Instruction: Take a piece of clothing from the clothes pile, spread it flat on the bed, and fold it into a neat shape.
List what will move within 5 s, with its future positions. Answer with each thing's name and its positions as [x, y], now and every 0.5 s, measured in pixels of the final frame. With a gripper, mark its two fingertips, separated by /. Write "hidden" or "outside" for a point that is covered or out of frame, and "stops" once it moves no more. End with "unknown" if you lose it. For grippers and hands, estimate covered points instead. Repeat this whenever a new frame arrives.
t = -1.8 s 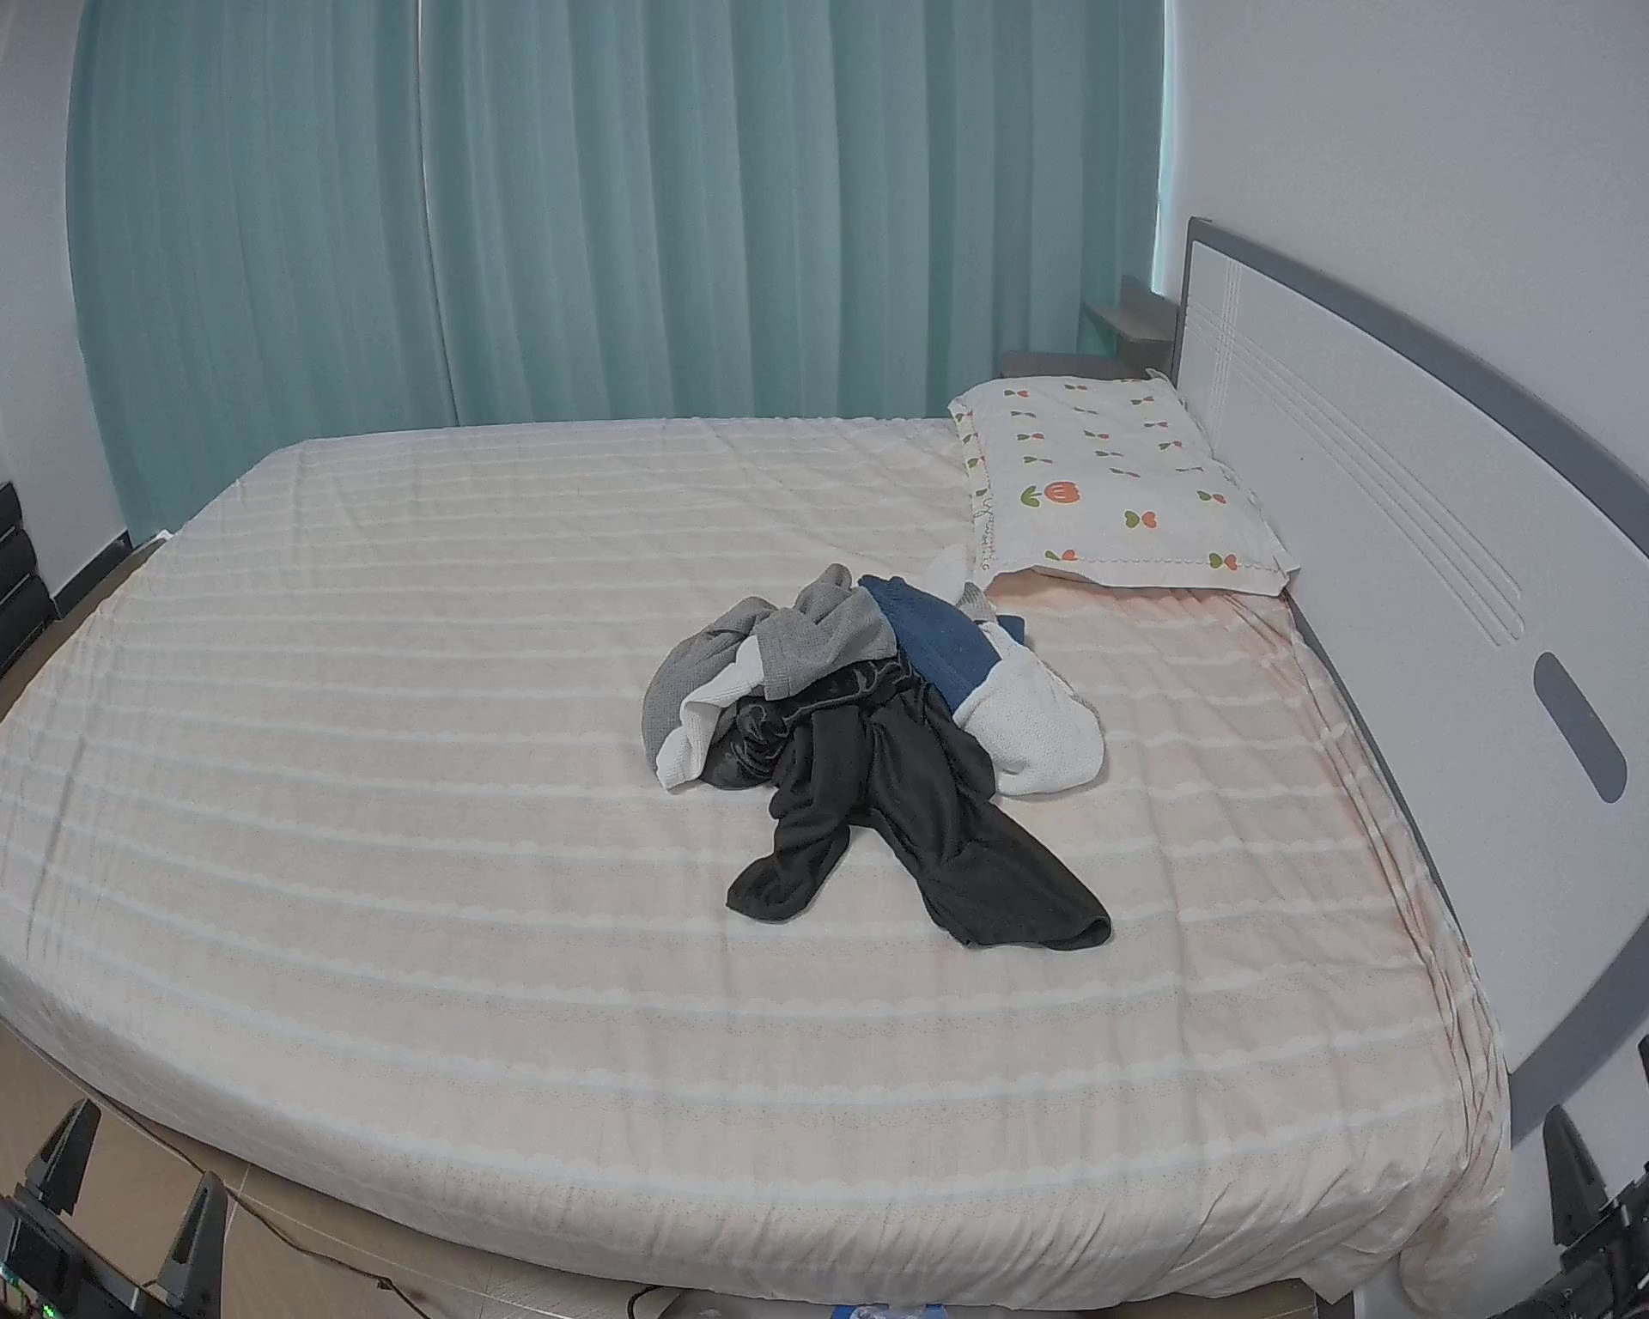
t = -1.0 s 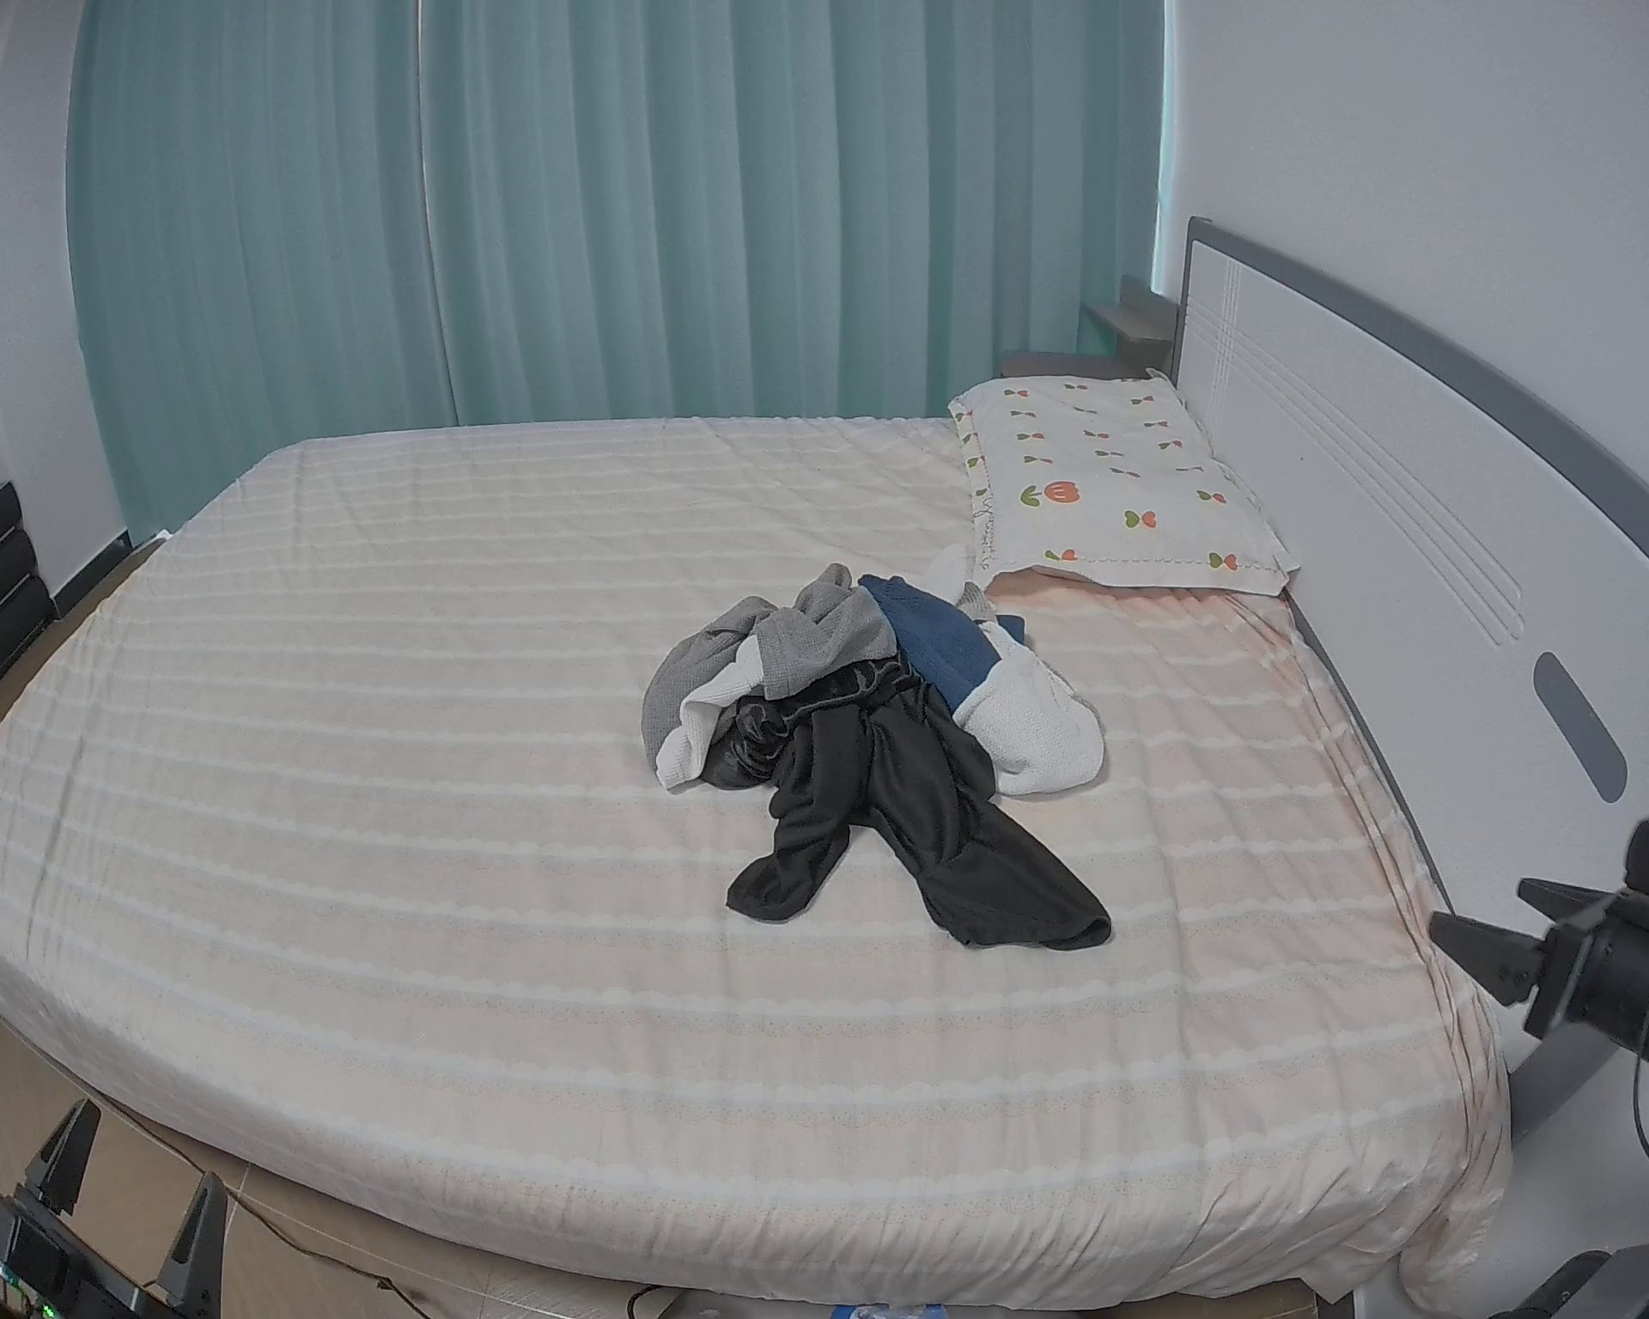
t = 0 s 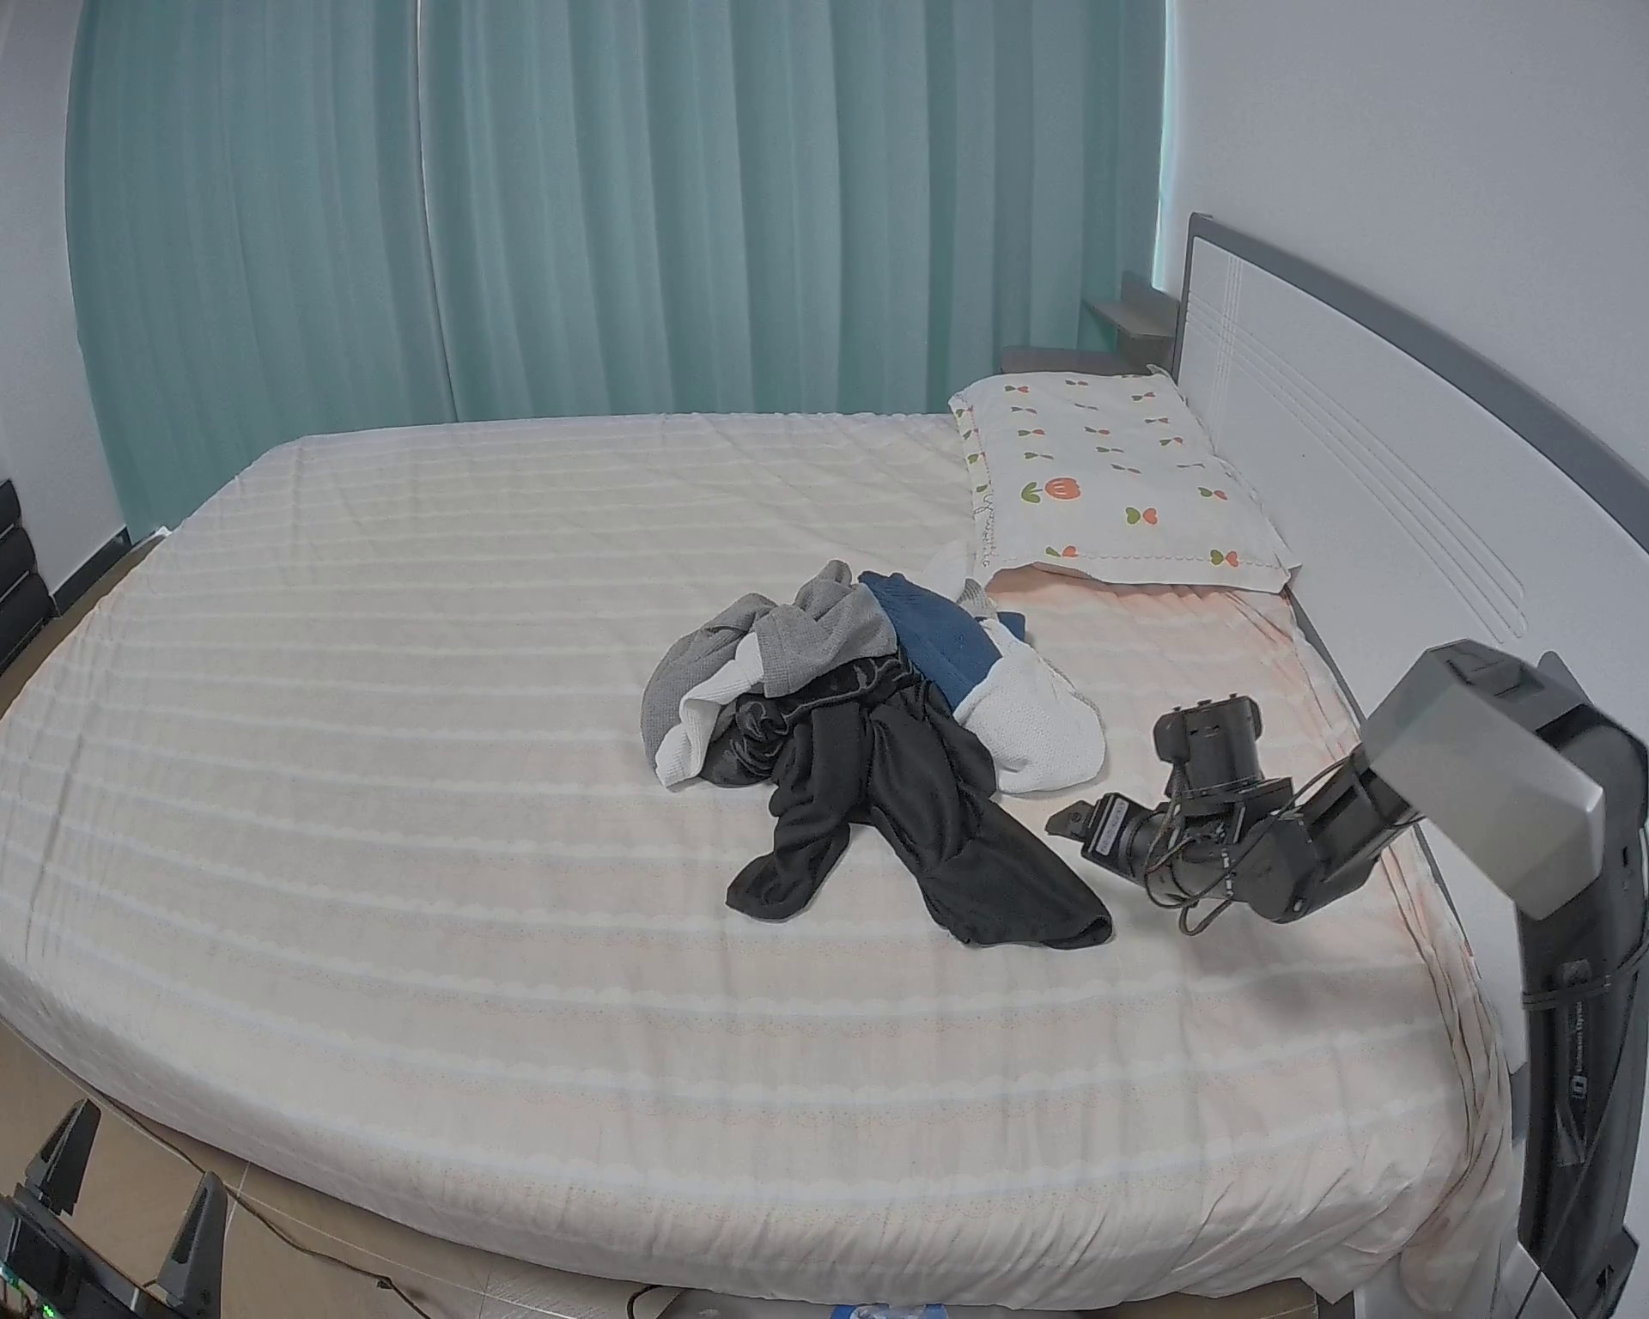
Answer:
black T-shirt: [910, 822] [910, 822] [904, 822] [928, 827] [961, 853] [994, 878] [1004, 892] [1001, 897] [995, 888] [987, 869] [987, 857]
robot's left gripper: [93, 1103]/[211, 1175] [93, 1103]/[211, 1175] [93, 1104]/[211, 1175] [93, 1104]/[211, 1175] [93, 1103]/[211, 1175] [98, 1102]/[222, 1185] [91, 1011]/[212, 1126] [290, 938]/[411, 1036] [589, 931]/[724, 1003] [732, 933]/[874, 989] [774, 919]/[916, 961]
robot's right gripper: [1058, 816]/[1146, 862] [1017, 861]/[1100, 901] [1030, 864]/[1035, 866] [1101, 861]/[1106, 865] [1266, 874]/[1270, 878] [1243, 884]/[1246, 889] [1236, 891]/[1239, 895] [1223, 903]/[1226, 907] [1211, 883]/[1214, 887] [1169, 769]/[1174, 773] [1140, 730]/[1146, 732]

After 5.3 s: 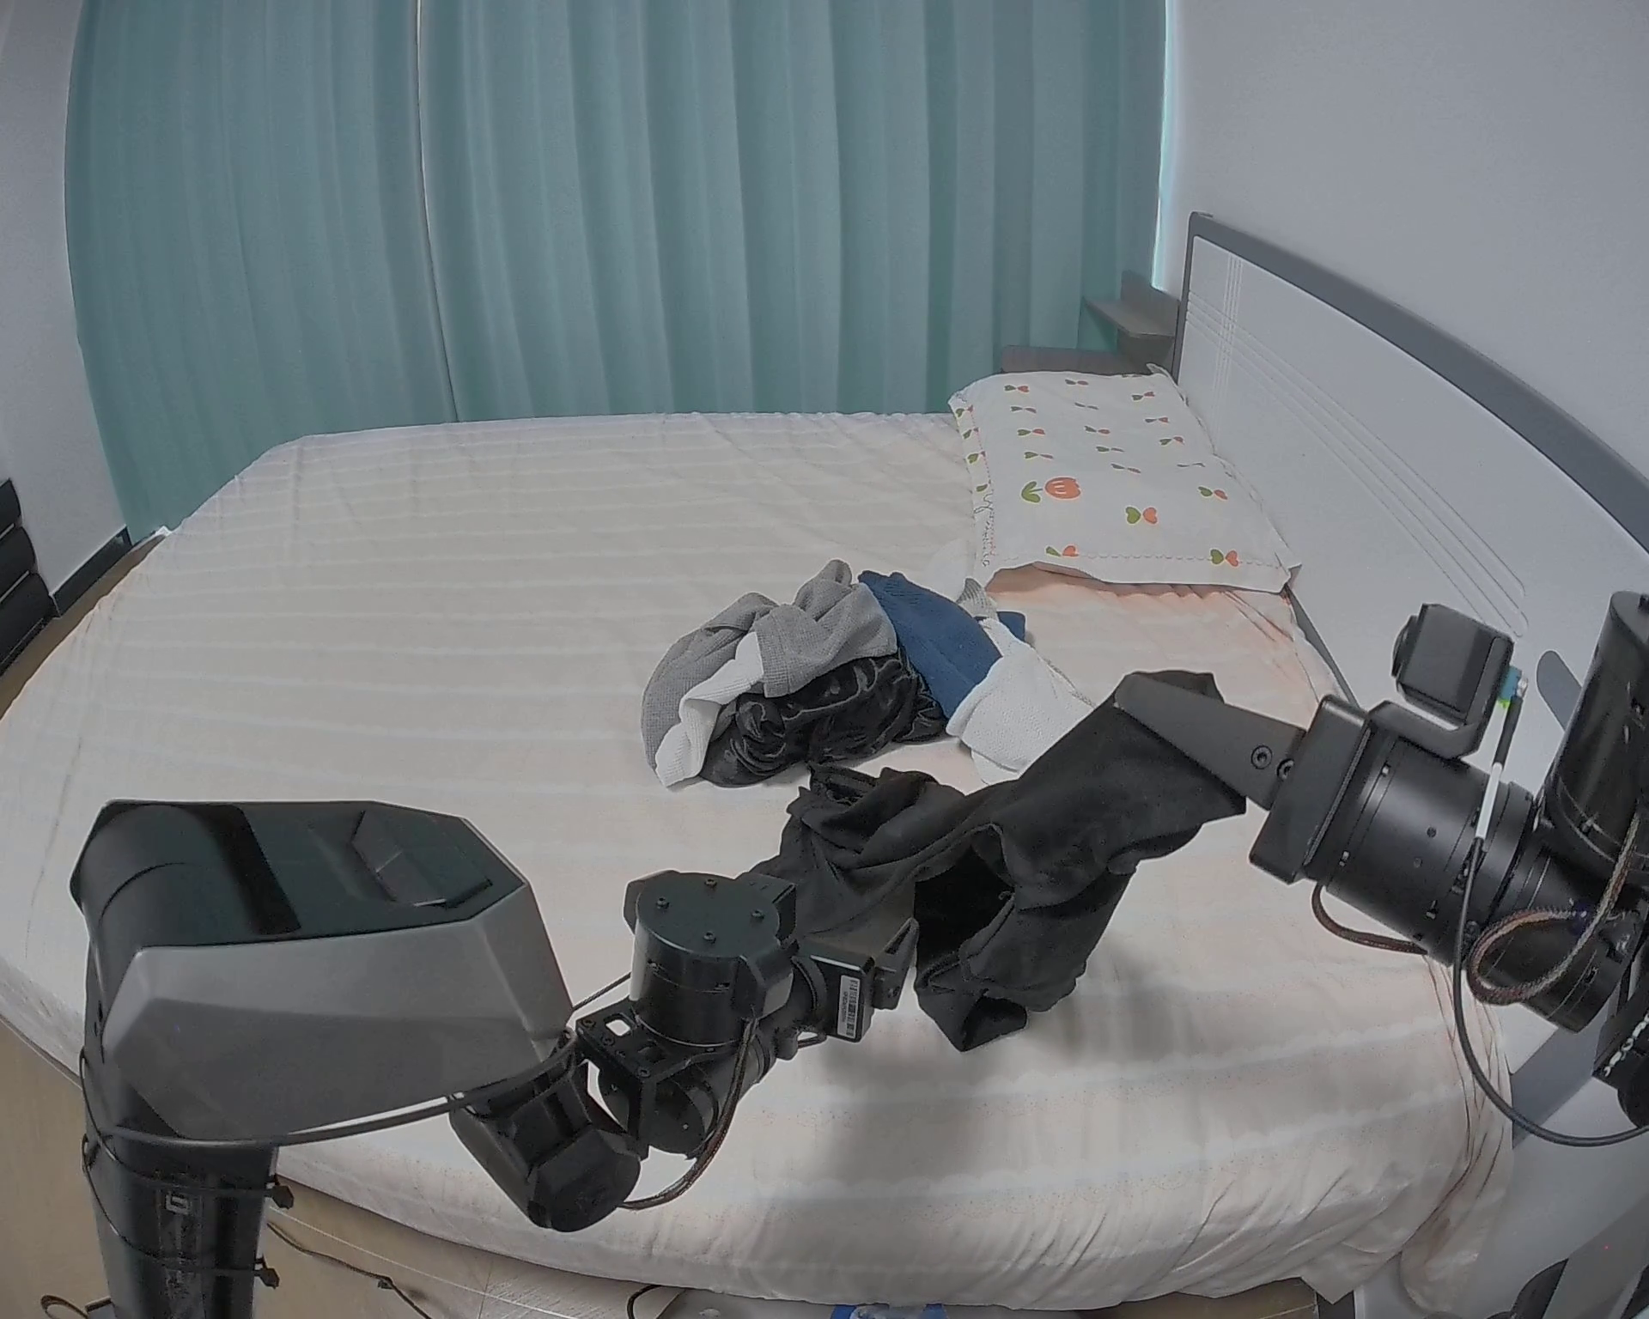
black T-shirt: [995, 855] [1020, 824] [1036, 822] [1051, 840] [1000, 886] [977, 909] [954, 927] [932, 923] [924, 904] [944, 902] [969, 894]
robot's left gripper: [765, 891]/[903, 923] [741, 895]/[868, 911] [737, 914]/[851, 917] [796, 925]/[802, 924] [764, 800]/[771, 799] [681, 688]/[687, 684] [648, 806]/[653, 802] [633, 832]/[638, 828] [632, 840]/[637, 835] [634, 839]/[639, 835] [624, 823]/[629, 818]
robot's right gripper: [1140, 676]/[1145, 678] [1203, 488]/[1207, 493] [1222, 490]/[1226, 496] [1238, 525]/[1242, 530] [1178, 630]/[1183, 634] [1238, 634]/[1241, 639] [1229, 734]/[1233, 739] [1205, 793]/[1209, 798] [1206, 797]/[1210, 801] [1220, 782]/[1224, 786] [1231, 748]/[1234, 752]

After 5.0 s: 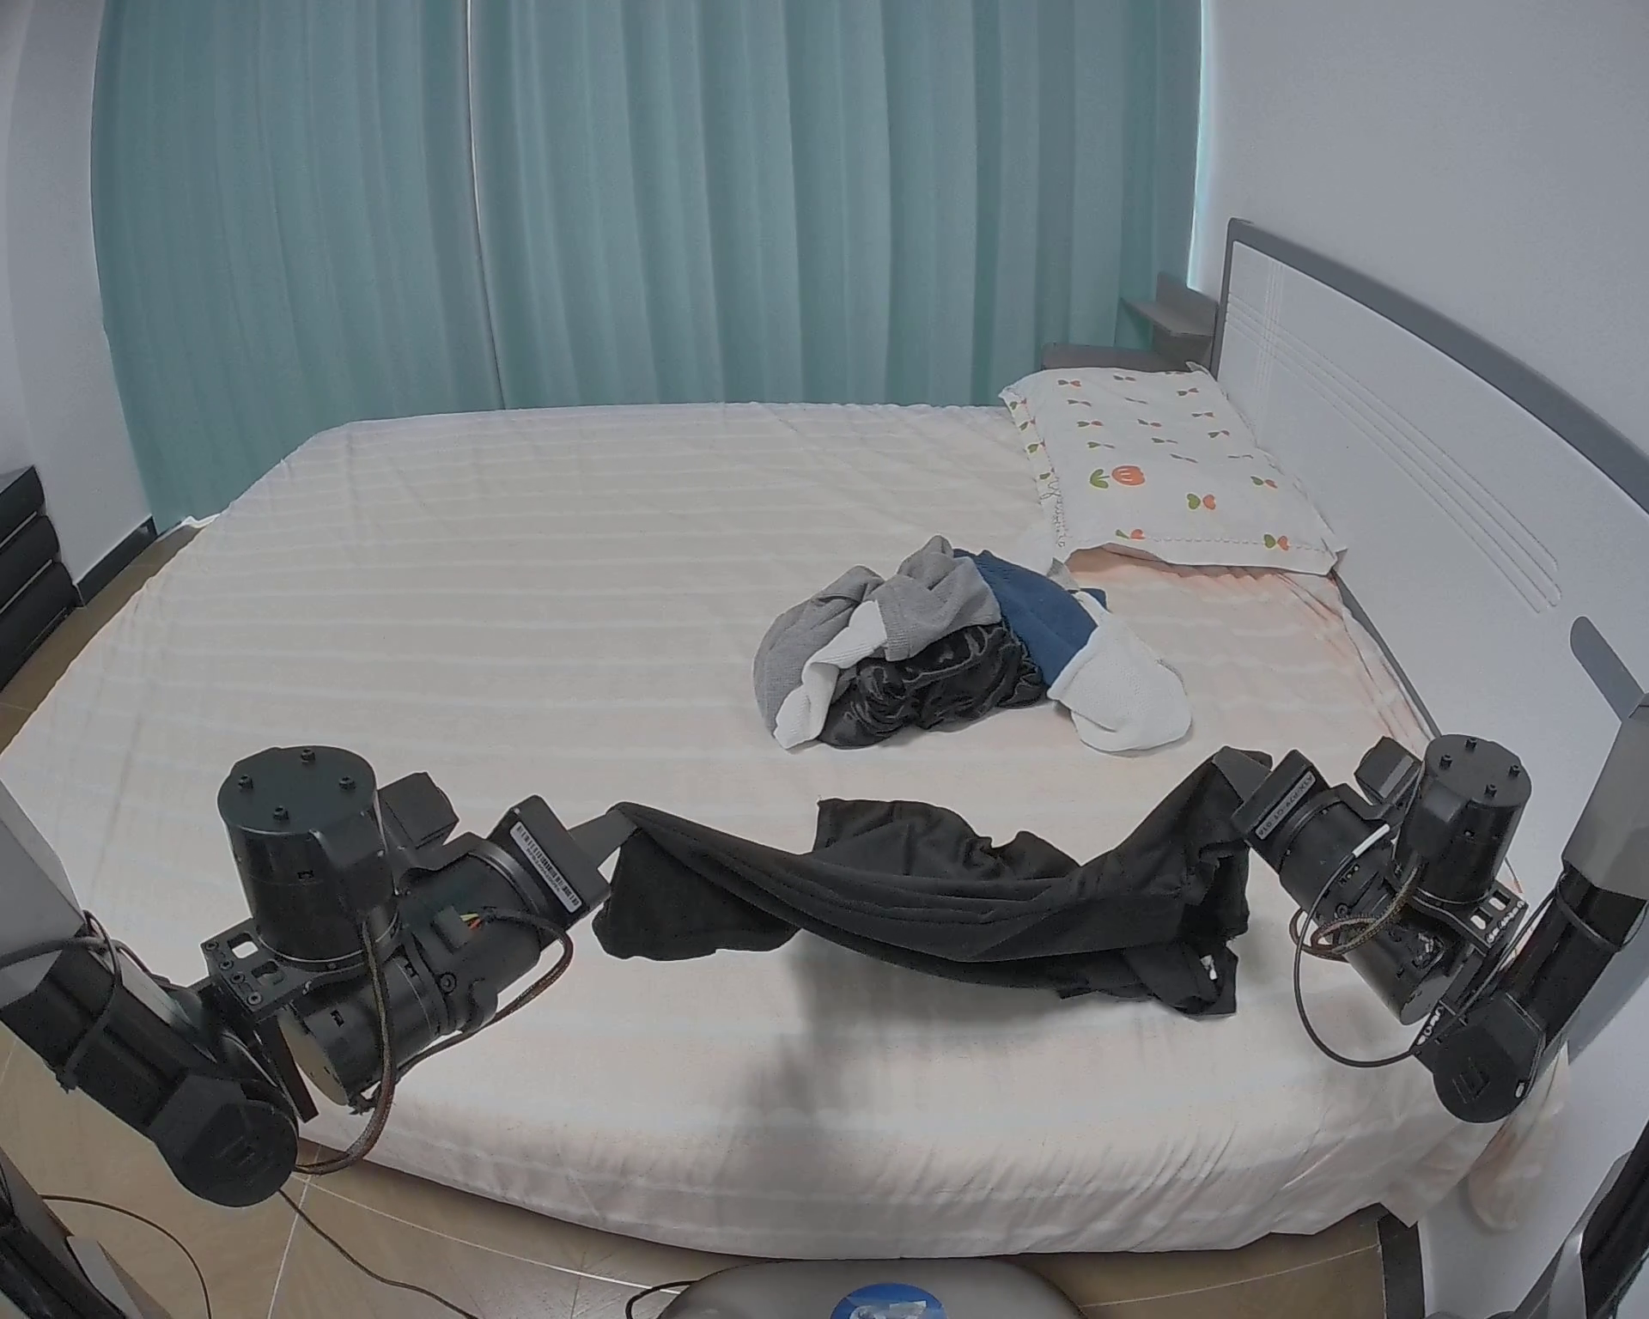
black T-shirt: [969, 894] [1002, 909] [1023, 915] [1028, 917] [1028, 917] [1027, 919] [1021, 914] [1000, 881] [988, 799] [1018, 670] [1009, 708]
robot's left gripper: [624, 823]/[629, 818] [622, 822]/[628, 818] [625, 831]/[631, 826] [628, 837]/[633, 833] [628, 837]/[634, 833] [630, 838]/[635, 834] [637, 845]/[643, 841] [627, 832]/[632, 829] [564, 681]/[570, 676] [538, 496]/[544, 488] [600, 508]/[605, 502]
robot's right gripper: [1231, 748]/[1234, 752] [1231, 732]/[1234, 737] [1227, 716]/[1231, 720] [1224, 713]/[1228, 718] [1224, 713]/[1228, 718] [1223, 716]/[1227, 721] [1215, 722]/[1219, 727] [1273, 717]/[1277, 722] [1430, 539]/[1432, 545] [1509, 170]/[1512, 178] [1391, 257]/[1394, 263]

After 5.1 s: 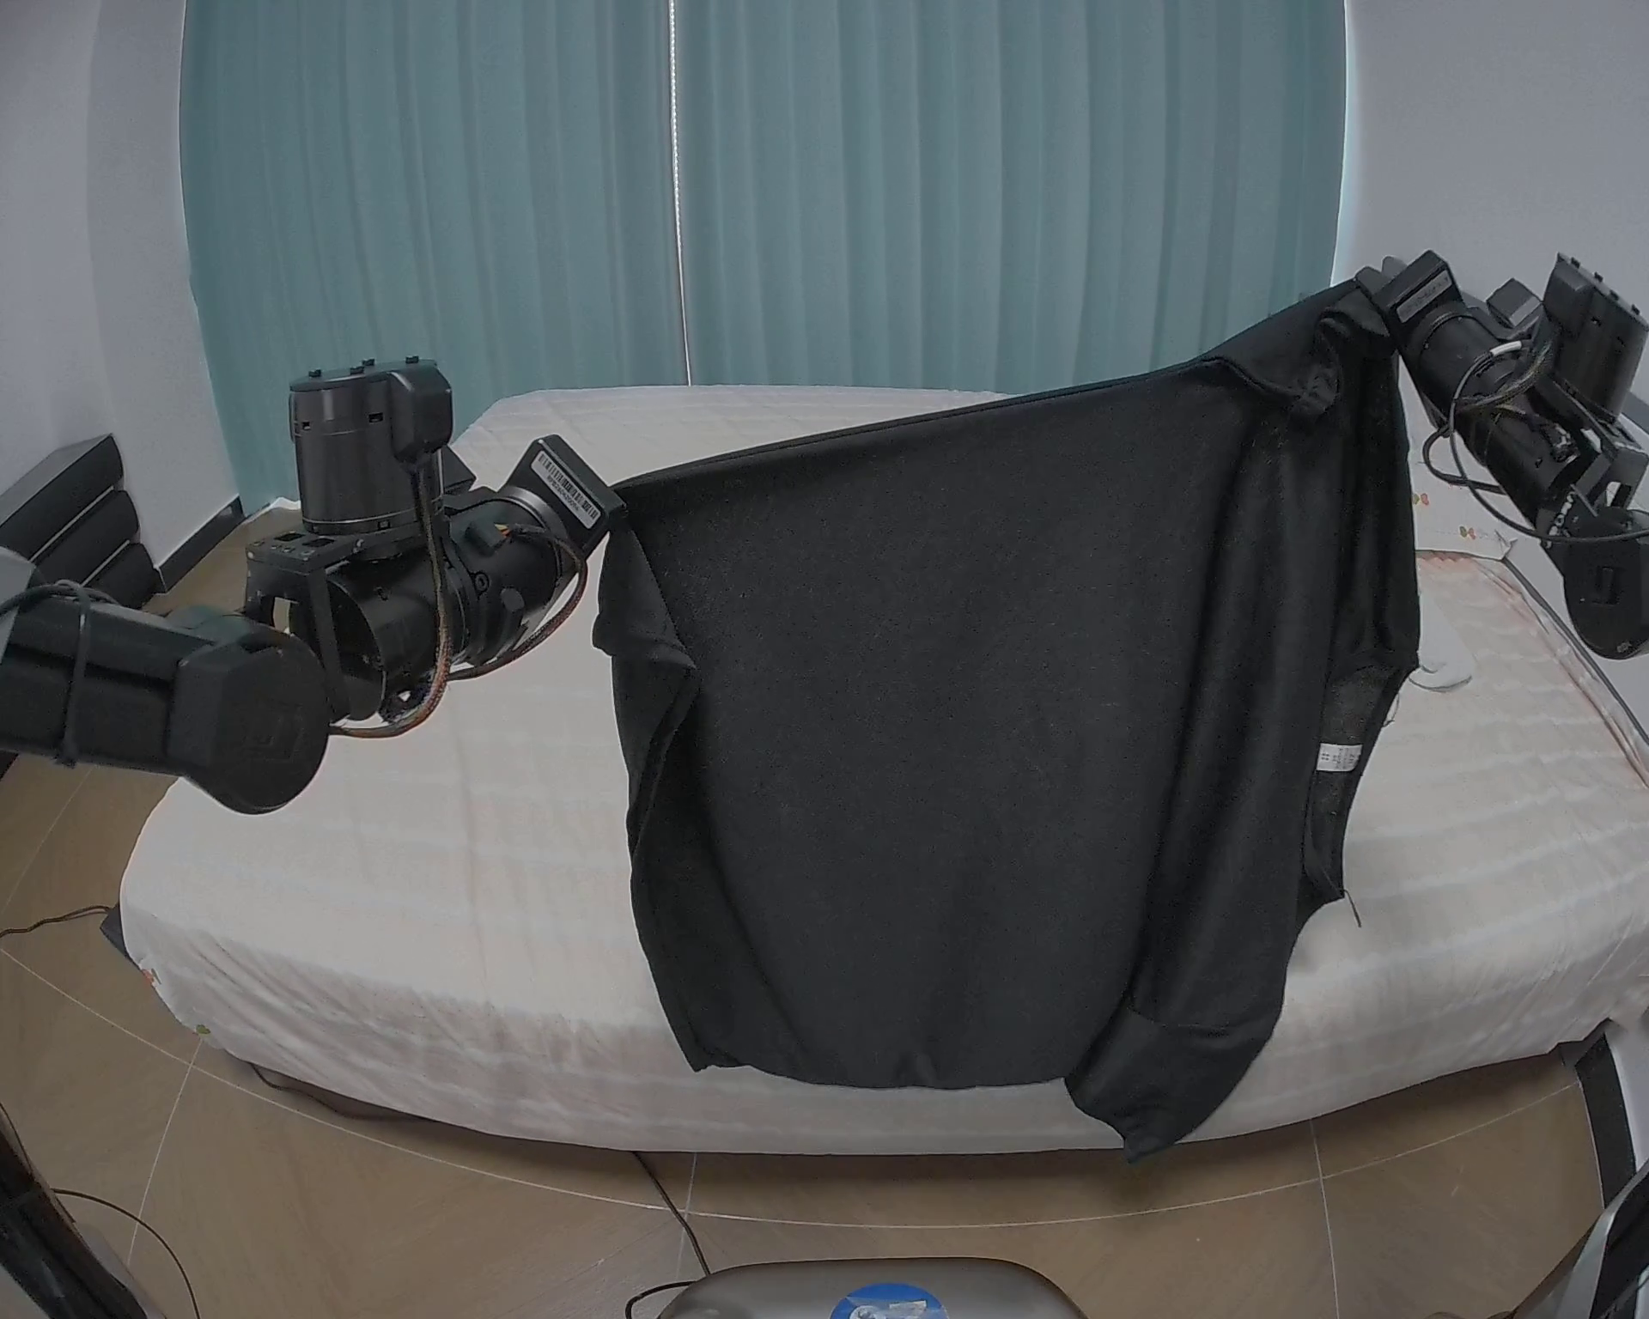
black T-shirt: [1007, 716] [999, 794] [993, 866] [983, 920] [971, 969] [971, 971] [971, 971] [971, 971] [967, 940] [962, 902] [961, 894]
robot's left gripper: [606, 513]/[611, 506] [661, 549]/[665, 543] [698, 610]/[703, 605] [682, 719]/[759, 648] [618, 789]/[698, 726] [622, 815]/[704, 750] [577, 764]/[633, 672] [588, 862]/[644, 770] [594, 1000]/[660, 915] [601, 1025]/[686, 966] [625, 1053]/[729, 1018]
robot's right gripper: [1376, 276]/[1380, 283] [1326, 353]/[1330, 358] [1264, 485]/[1268, 490] [1181, 589]/[1239, 641] [1184, 682]/[1255, 738] [1199, 775]/[1268, 829] [1206, 860]/[1272, 921] [1225, 919]/[1292, 979] [1241, 997]/[1305, 1059] [1245, 992]/[1306, 1052] [1255, 987]/[1315, 1048]

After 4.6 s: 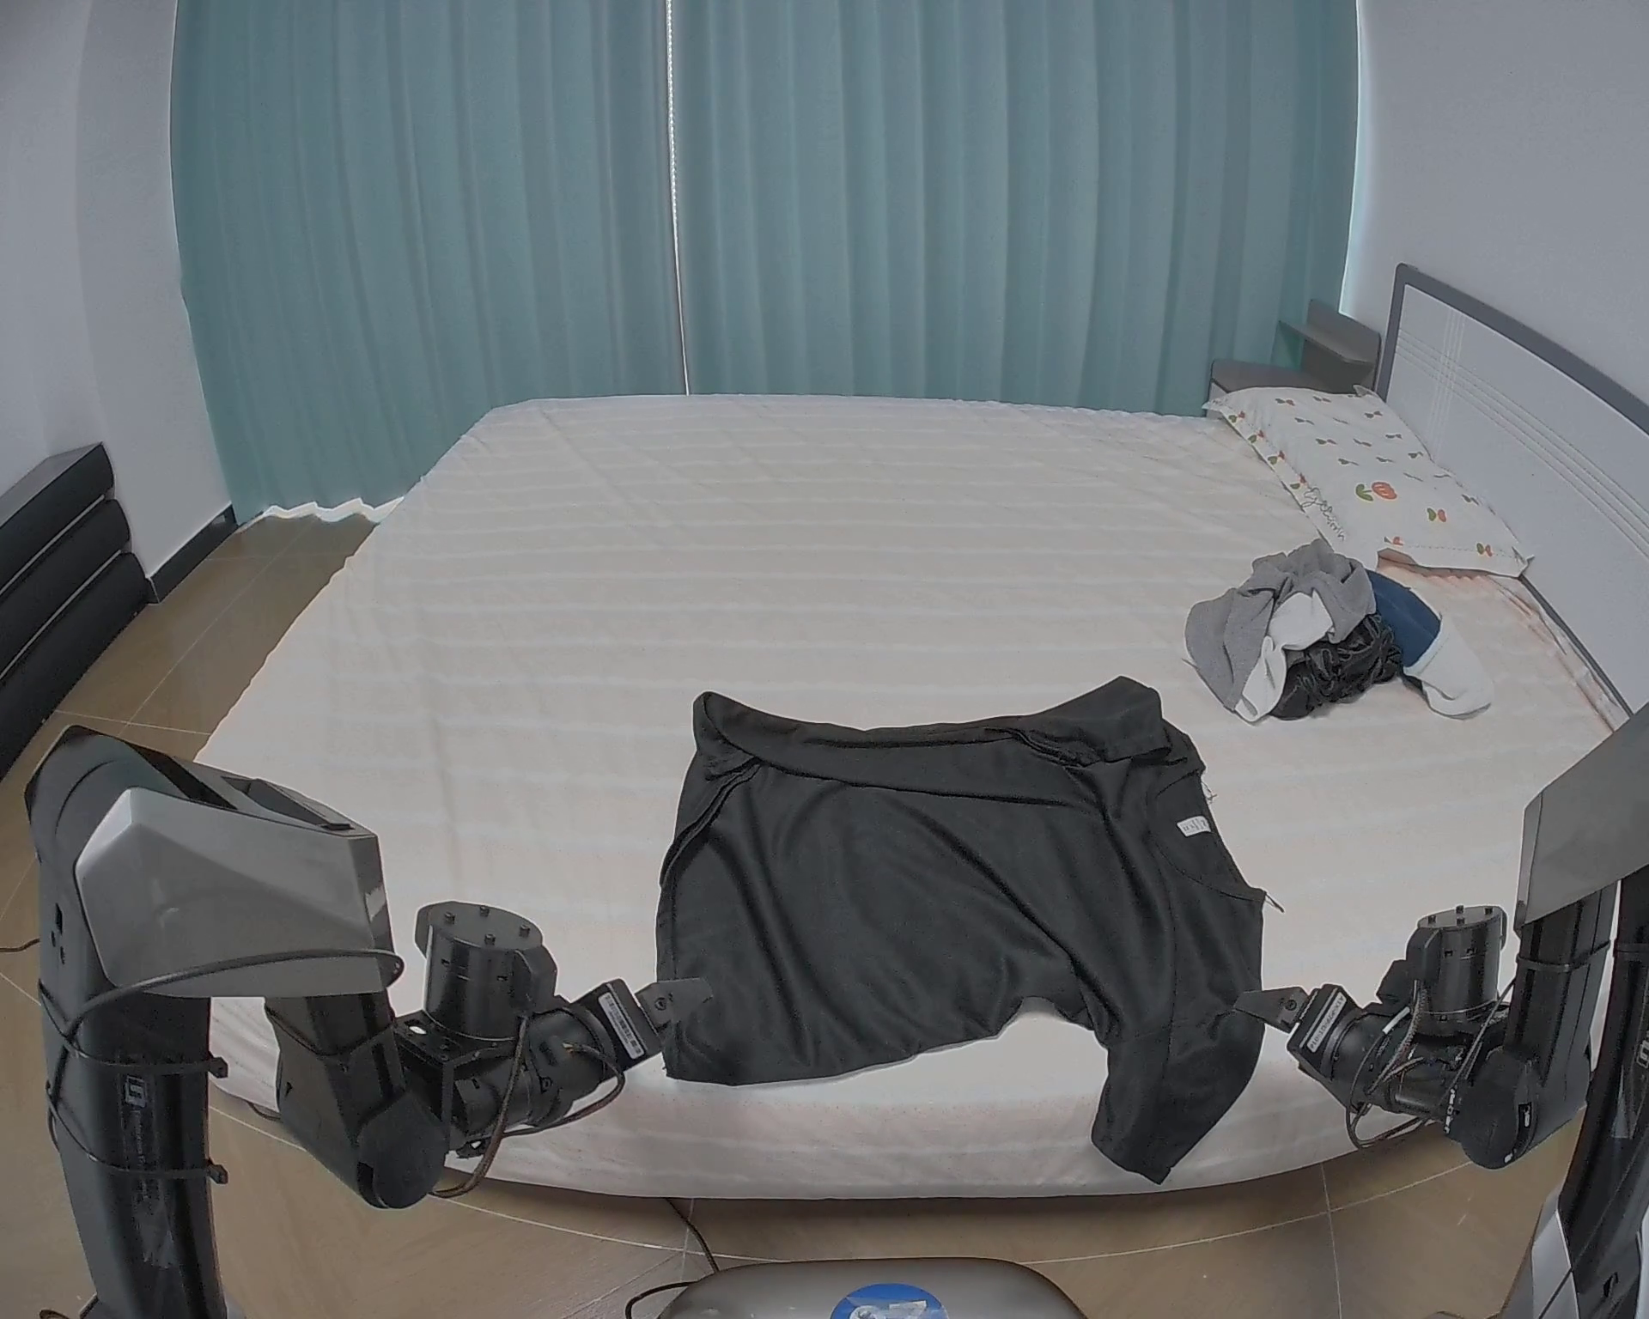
robot's left gripper: [613, 1038]/[703, 986] [631, 1051]/[735, 1017] [639, 1046]/[748, 1021] [664, 1031]/[670, 1029] [587, 1014]/[592, 1011] [573, 995]/[577, 992] [573, 997]/[577, 993] [583, 1044]/[589, 1041] [599, 1081]/[605, 1079] [602, 1074]/[612, 1069] [565, 1078]/[661, 1027]
robot's right gripper: [1246, 995]/[1306, 1055] [1255, 984]/[1316, 1045] [1251, 977]/[1312, 1038] [1246, 983]/[1308, 1041] [1246, 963]/[1307, 1018] [1223, 945]/[1286, 992] [1250, 975]/[1254, 979] [1307, 964]/[1310, 966] [1334, 952]/[1336, 955] [1315, 962]/[1332, 977] [1308, 920]/[1348, 985]

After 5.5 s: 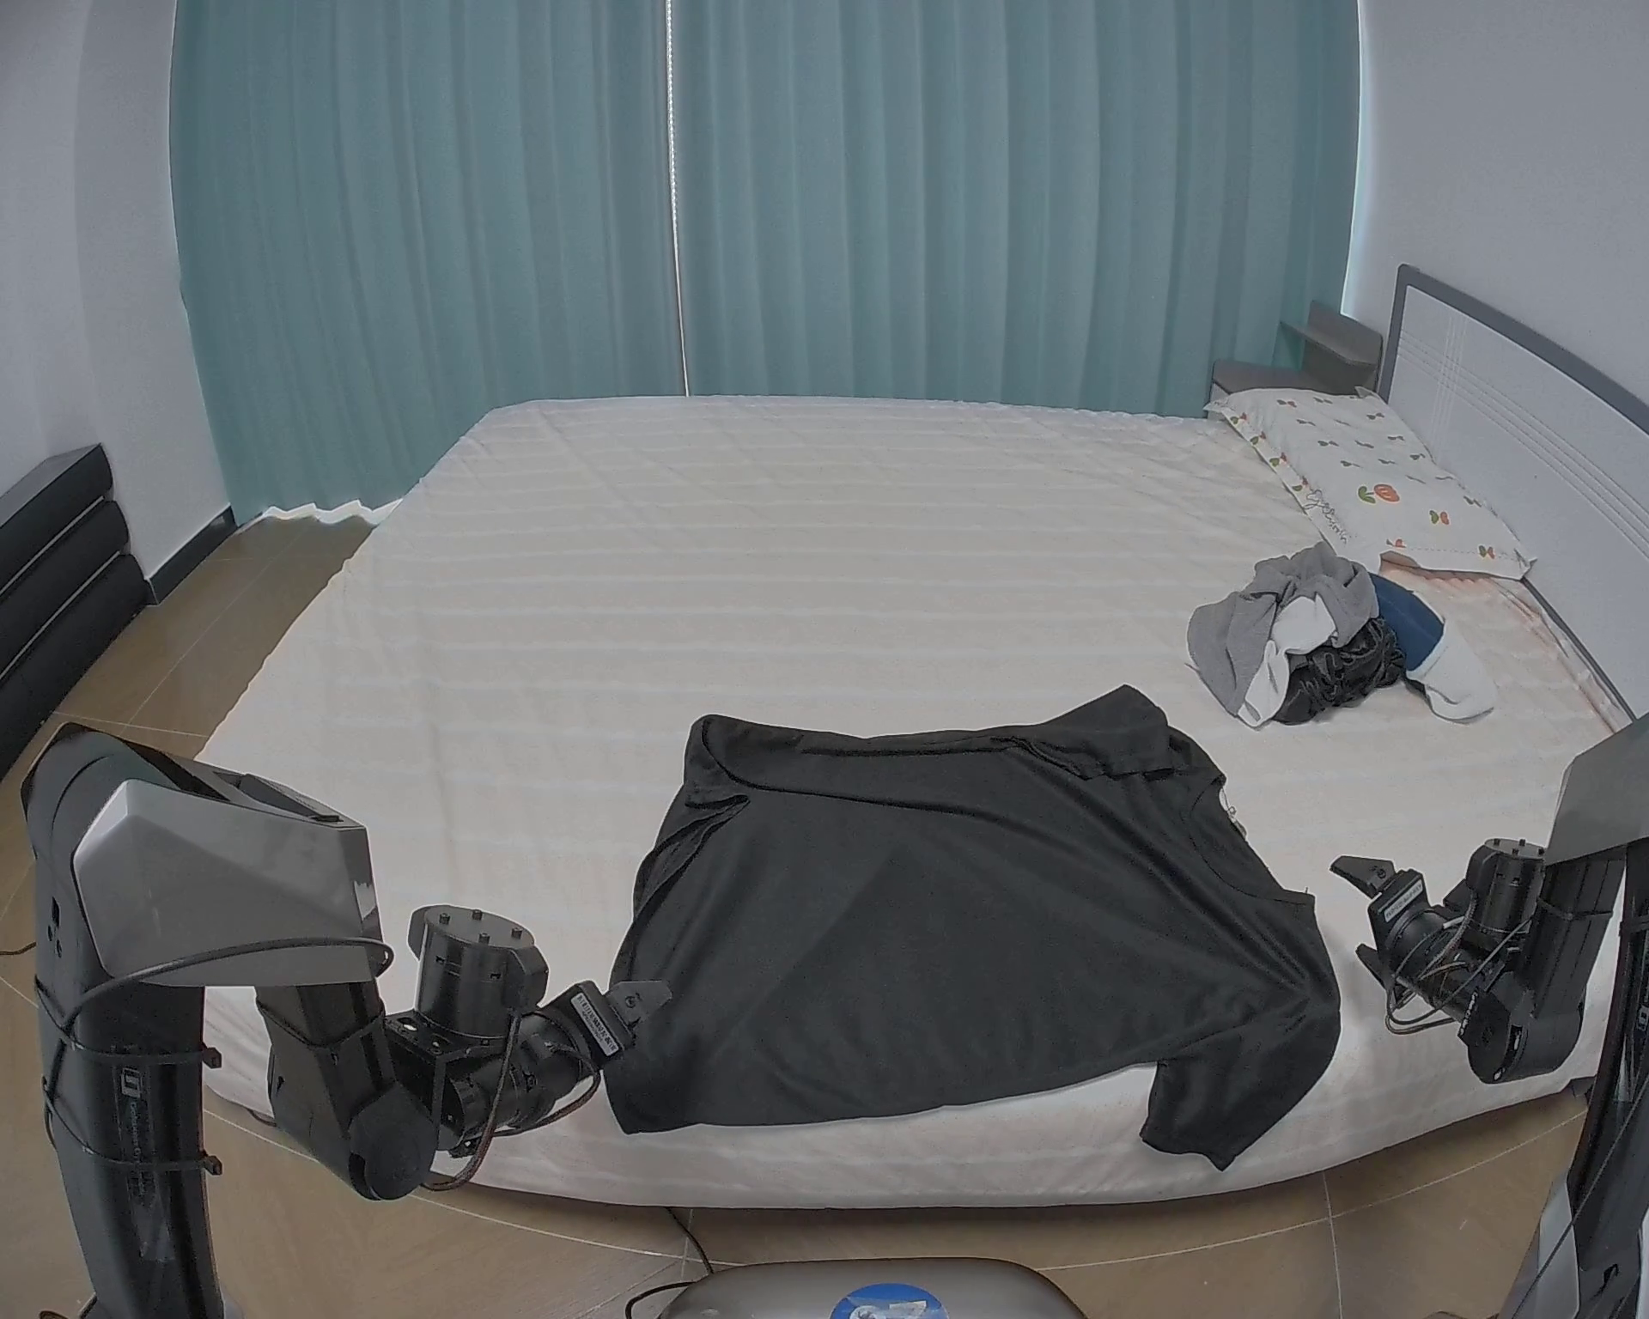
black T-shirt: [969, 925] [976, 995] [979, 1033] [979, 1036] [979, 1036] [981, 1021] [984, 1004] [983, 1013] stops
robot's left gripper: [571, 1048]/[659, 989] [570, 1039]/[656, 978] [566, 1038]/[650, 976] [565, 1034]/[648, 971] [565, 1035]/[648, 972] [565, 1037]/[648, 974] [564, 1037]/[648, 974] [564, 1038]/[648, 975] [574, 1008]/[654, 940] [609, 875]/[688, 805] [639, 822]/[719, 761]
robot's right gripper: [1342, 860]/[1364, 942] [1314, 850]/[1341, 931] [1228, 827]/[1279, 896] [1178, 805]/[1234, 871] [1190, 820]/[1200, 830] [1190, 723]/[1193, 726] [1156, 626]/[1166, 634] [1126, 686]/[1195, 735] [1167, 774]/[1230, 834] [1229, 785]/[1266, 866] [1254, 832]/[1282, 913]

